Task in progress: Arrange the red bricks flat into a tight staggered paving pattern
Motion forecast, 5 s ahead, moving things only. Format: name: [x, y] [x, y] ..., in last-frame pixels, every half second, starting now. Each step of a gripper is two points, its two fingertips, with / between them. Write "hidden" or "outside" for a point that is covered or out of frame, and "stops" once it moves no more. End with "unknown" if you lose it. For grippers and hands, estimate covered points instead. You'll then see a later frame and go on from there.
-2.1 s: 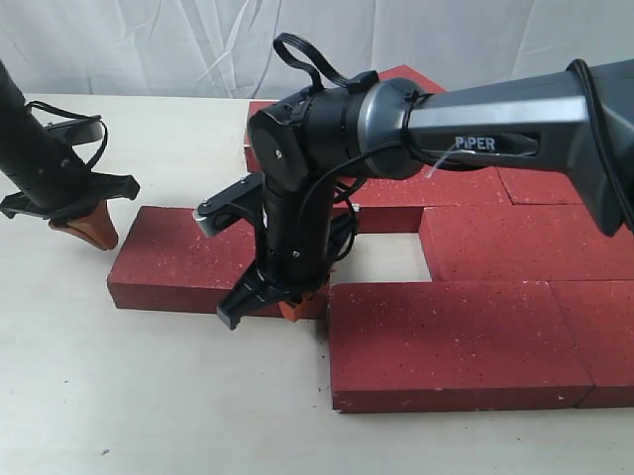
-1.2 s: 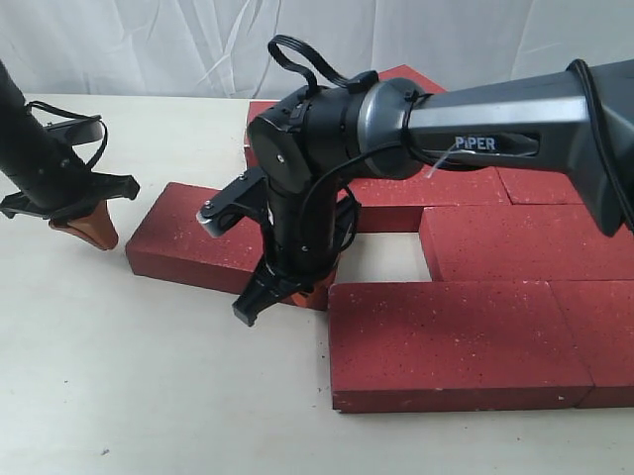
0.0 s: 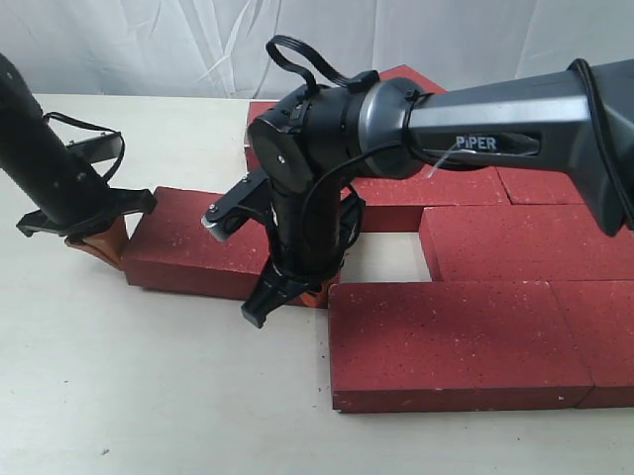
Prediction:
red brick: [237, 246] [237, 250] [241, 254] [241, 254] [255, 254] [284, 254] [323, 256] [332, 256] stops
robot's left gripper: [131, 269]/[131, 269] [128, 280]/[128, 280] [128, 295]/[129, 295] [113, 268]/[113, 268] [153, 258]/[153, 258] [182, 260]/[182, 260] [218, 259]/[218, 259] [227, 259]/[227, 259] [220, 258]/[220, 258] [214, 222]/[215, 222] [202, 160]/[203, 160]
robot's right gripper: [310, 303]/[310, 303] [296, 294]/[296, 294] [323, 224]/[323, 224] [391, 186]/[391, 186] [393, 178]/[393, 178] [392, 175]/[392, 175] [392, 174]/[392, 174] [392, 173]/[392, 173] [392, 173]/[392, 173] [391, 177]/[391, 177] [392, 181]/[392, 181]

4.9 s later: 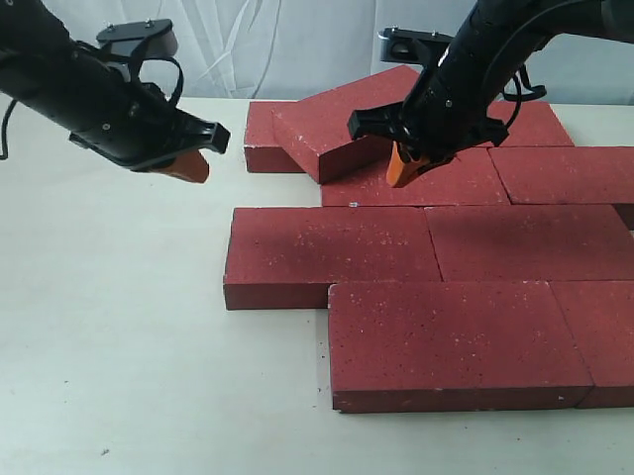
red brick: [364, 122] [364, 122] [364, 122] [364, 122] [363, 122] [362, 122] [341, 112] [291, 84] [185, 94] [128, 140] [116, 172]
robot's left gripper: [205, 175]/[206, 175] [208, 107]/[208, 107] [235, 107]/[236, 107] [252, 133]/[253, 133] [279, 141]/[280, 140] [284, 145]/[284, 145] [287, 144]/[287, 144] [223, 94]/[224, 94] [94, 100]/[94, 100] [8, 117]/[9, 117] [25, 175]/[25, 175]
robot's right gripper: [393, 184]/[393, 184] [395, 165]/[395, 165] [451, 97]/[451, 97] [470, 69]/[470, 69] [454, 59]/[454, 59] [438, 88]/[438, 88] [437, 81]/[437, 81] [408, 54]/[408, 54] [284, 82]/[284, 82] [213, 153]/[213, 153] [215, 170]/[215, 170]

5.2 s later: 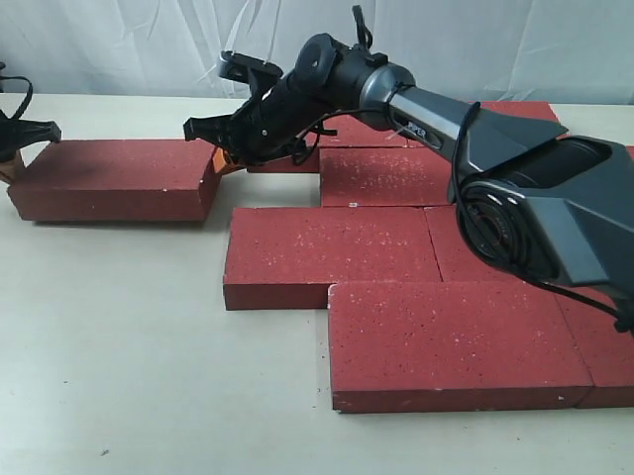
red brick: [118, 179] [122, 186] [122, 186] [134, 185] [144, 184] [142, 184] [140, 185] [142, 184] [144, 184] stops
robot's left gripper: [25, 181]/[26, 181] [29, 190]/[30, 190] [15, 189]/[16, 188] [45, 188]/[46, 188] [52, 184]/[52, 184] [51, 181]/[51, 181] [51, 181]/[51, 181] [53, 182]/[53, 182] [55, 182]/[55, 182] [55, 182]/[55, 182] [60, 180]/[60, 180]
robot's right gripper: [214, 172]/[214, 172] [220, 189]/[220, 189] [242, 141]/[242, 141] [254, 121]/[254, 121] [254, 122]/[254, 122] [249, 165]/[249, 165] [233, 189]/[233, 189] [241, 190]/[241, 190] [246, 184]/[246, 184] [235, 190]/[235, 190] [244, 187]/[244, 187]

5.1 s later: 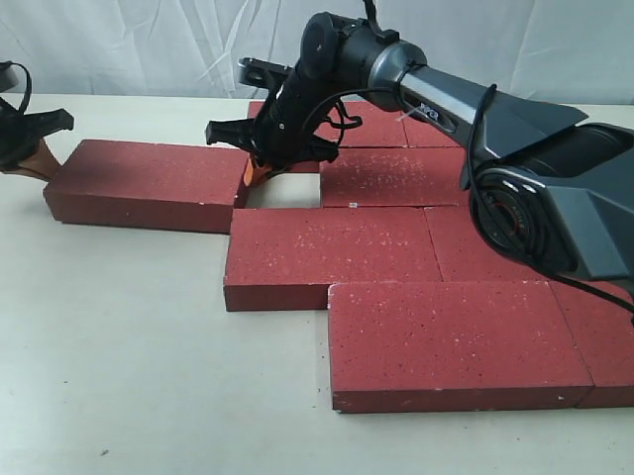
red brick: [149, 185] [148, 186] [148, 186] [148, 186] [148, 186] [148, 185] [150, 185] [161, 186] [161, 186] [182, 186] [204, 186]
robot's left gripper: [61, 179]/[61, 179] [56, 183]/[56, 183] [52, 182]/[52, 182] [52, 183]/[52, 183] [52, 183]/[52, 182] [52, 183]/[52, 183] [61, 184]/[62, 184] [74, 186]/[74, 186] [66, 188]/[66, 188] [91, 189]/[92, 189] [118, 189]/[118, 189]
robot's right gripper: [248, 186]/[248, 186] [252, 185]/[252, 185] [246, 159]/[246, 159] [202, 208]/[202, 208] [210, 223]/[210, 223] [217, 218]/[217, 218] [194, 169]/[194, 169] [230, 141]/[230, 141] [242, 145]/[242, 145] stops

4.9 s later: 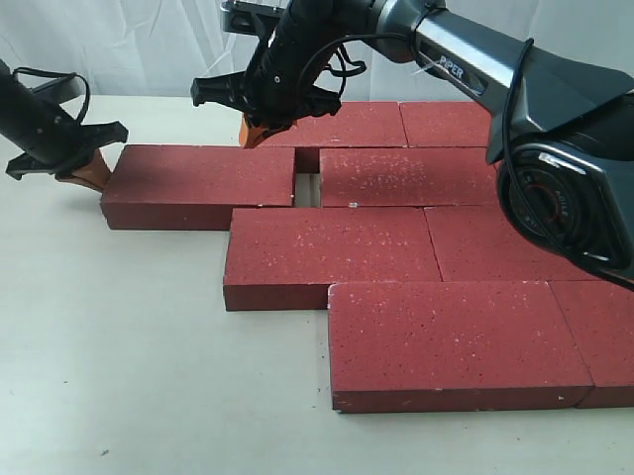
red brick: [200, 186] [219, 186] [227, 186] stops
robot's left gripper: [112, 189]/[112, 189] [136, 190]/[136, 190] [142, 189]/[142, 189] [141, 195]/[141, 195] [128, 196]/[128, 196] [91, 147]/[91, 147] [66, 111]/[66, 110] [37, 127]/[37, 127] [17, 150]/[17, 150] [13, 158]/[13, 158] [12, 158]/[13, 158]
robot's right gripper: [244, 145]/[244, 145] [244, 145]/[244, 145] [244, 145]/[244, 145] [245, 146]/[245, 146] [248, 151]/[248, 151] [261, 160]/[261, 160] [282, 122]/[282, 122] [389, 135]/[389, 135] [528, 155]/[528, 155] [612, 172]/[612, 172] outside

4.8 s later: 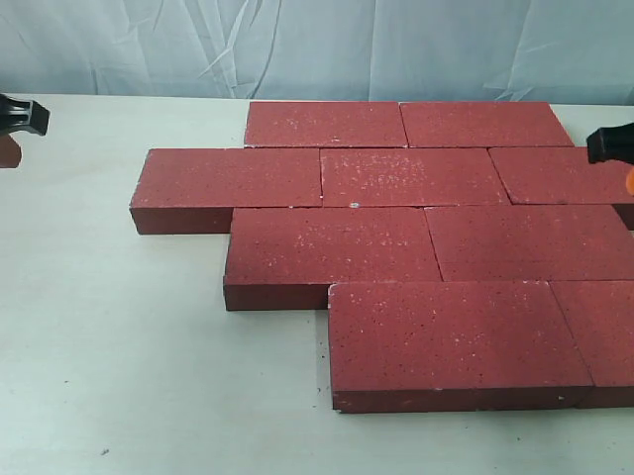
robot's left gripper: [12, 158]/[13, 158] [12, 158]/[13, 158] [12, 158]/[13, 158] [12, 157]/[13, 157] [12, 157]/[12, 157] [12, 157]/[12, 157] [12, 157]/[12, 157] [12, 157]/[12, 157] outside outside outside

